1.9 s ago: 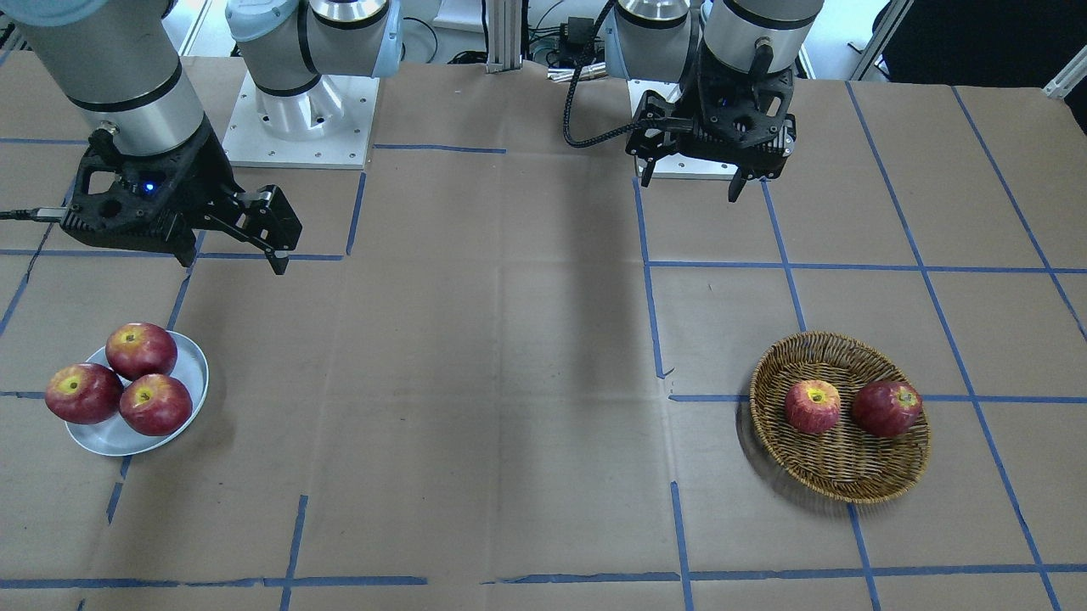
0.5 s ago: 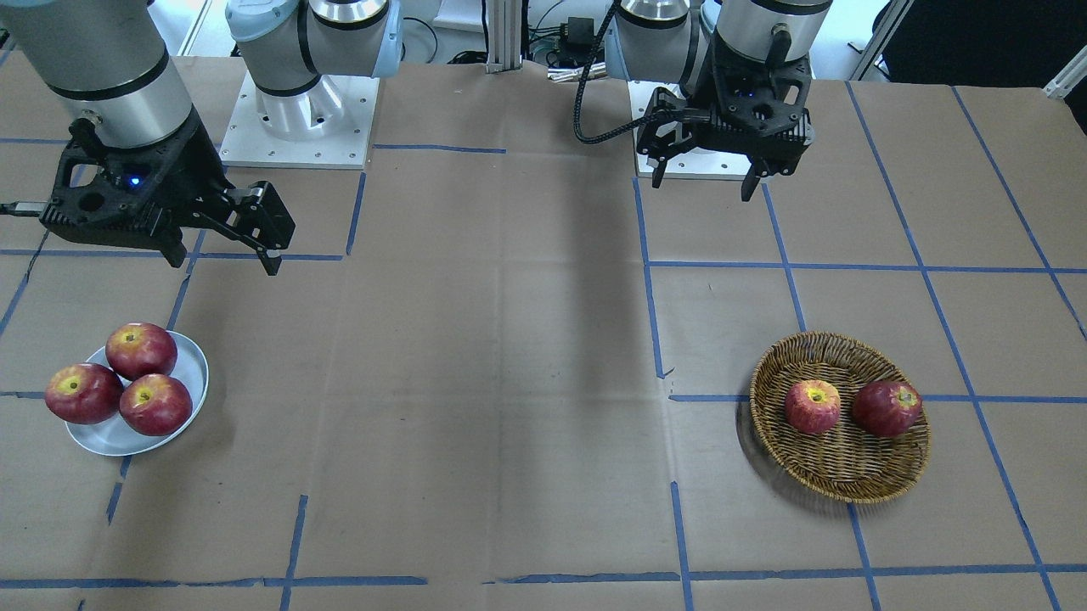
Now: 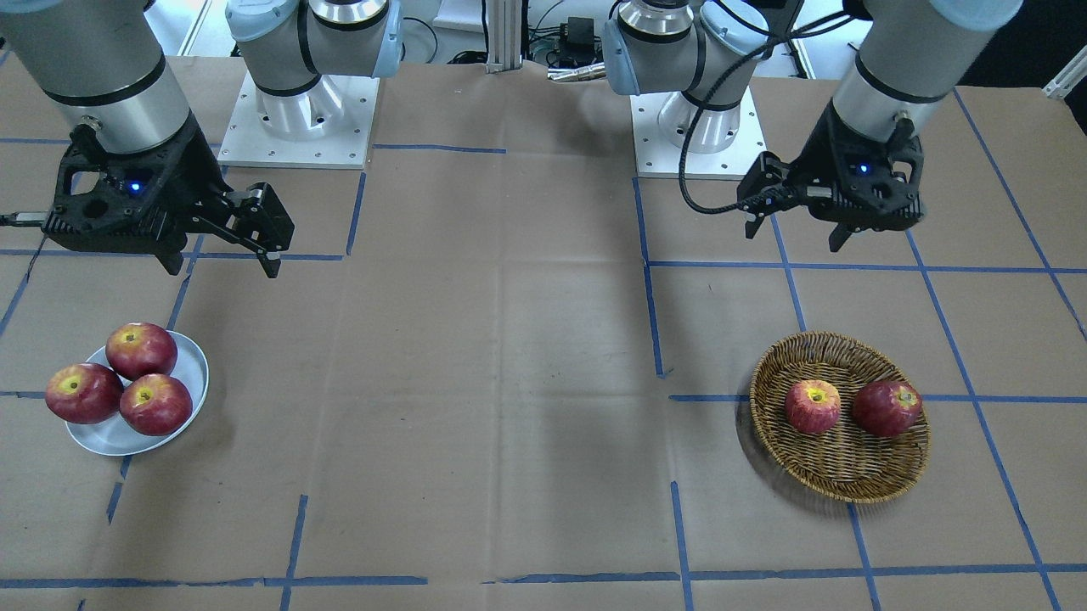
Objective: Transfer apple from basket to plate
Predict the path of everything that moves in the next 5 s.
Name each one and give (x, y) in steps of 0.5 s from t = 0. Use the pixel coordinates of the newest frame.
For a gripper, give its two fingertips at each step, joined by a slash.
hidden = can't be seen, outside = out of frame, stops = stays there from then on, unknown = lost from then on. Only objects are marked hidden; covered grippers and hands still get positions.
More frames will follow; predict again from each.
red-yellow apple: (814, 406) (814, 406) (814, 406) (814, 408) (814, 408) (814, 405) (778, 400) (643, 390) (515, 380) (501, 378) (501, 378)
robot's left gripper: (824, 247)/(748, 235) (828, 333)/(760, 320) (837, 391)/(772, 378) (846, 411)/(782, 398) (835, 416)/(776, 402) (822, 414)/(782, 406) (795, 395)/(754, 393) (643, 375)/(602, 377) (531, 381)/(492, 383) (513, 381)/(475, 383) (516, 379)/(476, 381)
robot's right gripper: (272, 271)/(183, 268) (271, 275)/(181, 274) (271, 275)/(181, 274) (272, 275)/(182, 274) (276, 265)/(188, 263) (280, 254)/(193, 251) (281, 250)/(195, 248) (281, 249)/(194, 246) (278, 245)/(190, 242) stops

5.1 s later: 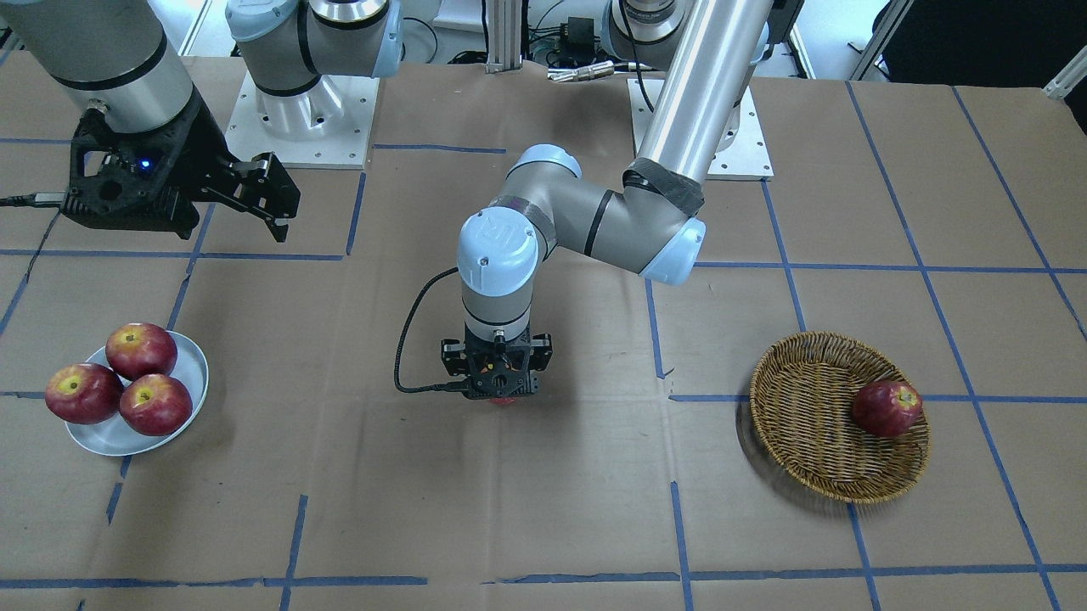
red-yellow apple: (501, 378) (501, 378) (501, 378) (501, 378) (501, 378) (501, 378) (501, 379) (499, 382) (497, 385) (468, 387) (355, 386)
robot's left gripper: (516, 378)/(475, 380) (524, 374)/(462, 377) (563, 336)/(493, 337) (636, 268)/(560, 268) (688, 239)/(610, 238) (710, 211)/(631, 210) (726, 201)/(647, 201) (740, 206)/(659, 203) stops
robot's right gripper: (280, 235)/(194, 232) (285, 222)/(200, 219) (289, 233)/(204, 230) (325, 255)/(242, 255) (412, 298)/(333, 298) (496, 347)/(426, 347) (524, 375)/(460, 376) (524, 378)/(463, 380) (523, 384)/(465, 385) (510, 391)/(472, 392) (435, 401)/(393, 400)

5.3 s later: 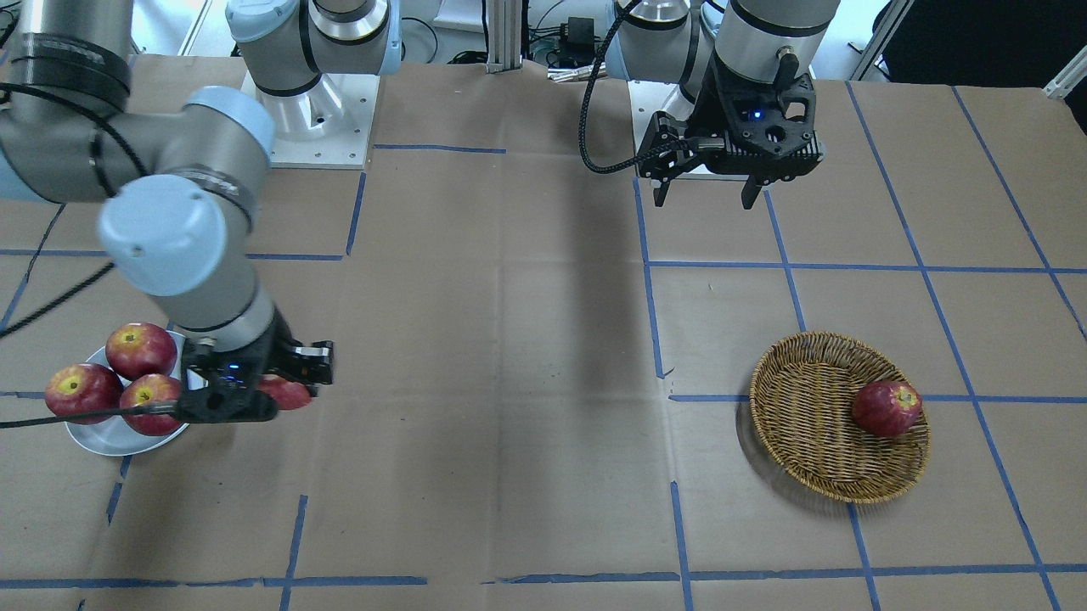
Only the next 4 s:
red-yellow apple: (280, 385) (142, 364) (99, 366) (84, 370) (88, 370) (94, 367) stops
robot's right gripper: (320, 388)/(275, 390) (149, 361)/(103, 368) (122, 366)/(77, 374) (125, 375)/(81, 383) (127, 369)/(66, 379) (128, 365)/(53, 378) (145, 335)/(59, 346) (246, 266)/(156, 268) (275, 234)/(184, 235)

